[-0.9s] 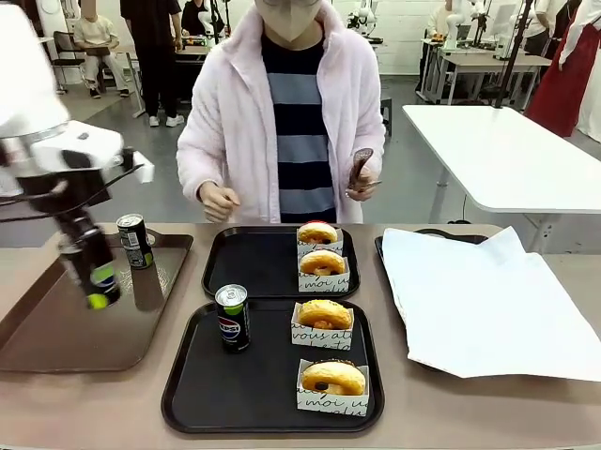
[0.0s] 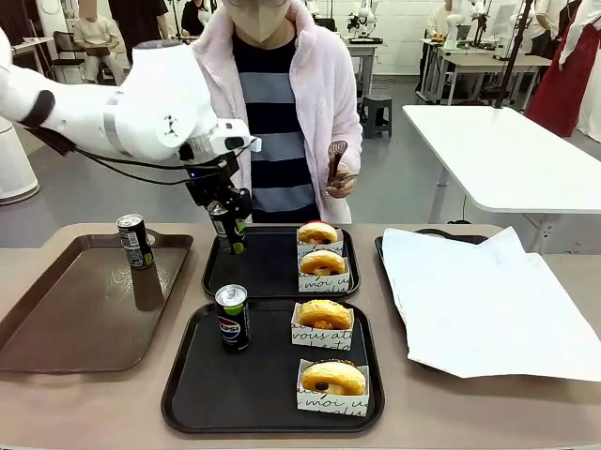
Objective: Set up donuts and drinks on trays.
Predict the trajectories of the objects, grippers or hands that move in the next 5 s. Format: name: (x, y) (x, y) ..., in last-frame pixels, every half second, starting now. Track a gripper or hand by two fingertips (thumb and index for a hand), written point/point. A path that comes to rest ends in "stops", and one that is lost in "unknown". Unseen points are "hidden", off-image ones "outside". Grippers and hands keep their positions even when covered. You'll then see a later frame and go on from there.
black Pepsi can: (227, 228) (229, 237) (231, 245) (232, 252) stops
hand on the right: (336, 178)/(327, 188) (343, 179)/(332, 189) (349, 181)/(338, 190) (355, 182)/(344, 190) stops
robot's left gripper: (242, 229)/(222, 223) (245, 249)/(226, 241) (246, 250)/(219, 238) (248, 247)/(217, 235) (246, 244)/(216, 232) (236, 228)/(202, 212) (232, 229)/(198, 214) (221, 228)/(186, 214) (121, 252)/(80, 245) (111, 257)/(69, 250) (117, 251)/(78, 252)

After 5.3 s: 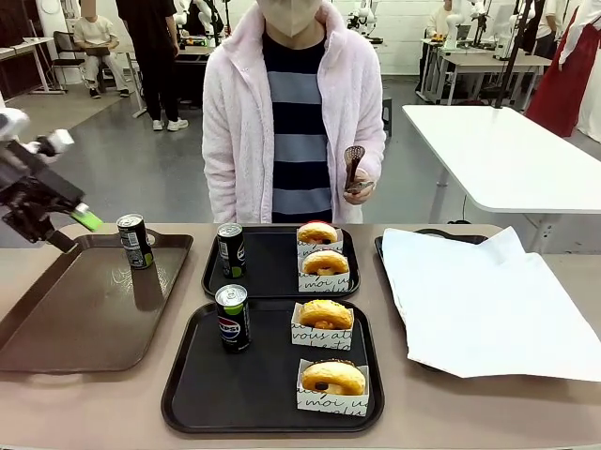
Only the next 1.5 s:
robot's left gripper: (93, 228)/(72, 249) outside/(4, 253) outside outside

